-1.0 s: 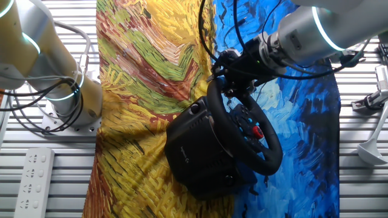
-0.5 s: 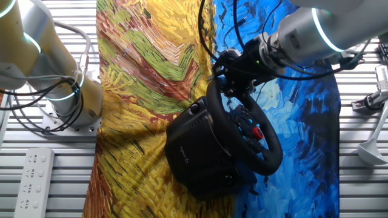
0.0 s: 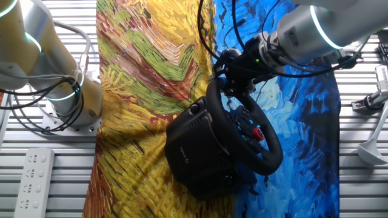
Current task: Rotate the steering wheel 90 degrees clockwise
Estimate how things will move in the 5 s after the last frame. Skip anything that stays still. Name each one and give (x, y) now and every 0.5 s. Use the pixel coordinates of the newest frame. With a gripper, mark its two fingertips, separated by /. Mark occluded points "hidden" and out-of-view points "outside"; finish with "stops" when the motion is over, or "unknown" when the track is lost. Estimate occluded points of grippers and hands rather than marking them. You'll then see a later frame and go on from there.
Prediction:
gripper: (211, 83)/(215, 92) (214, 83)/(217, 91) (217, 83)/(220, 92) (220, 83)/(222, 92) (221, 84)/(223, 92) (222, 84)/(224, 92) (222, 84)/(224, 92) (222, 84)/(224, 92) (222, 84)/(225, 95) (221, 78)/(227, 98) (220, 76)/(227, 96)

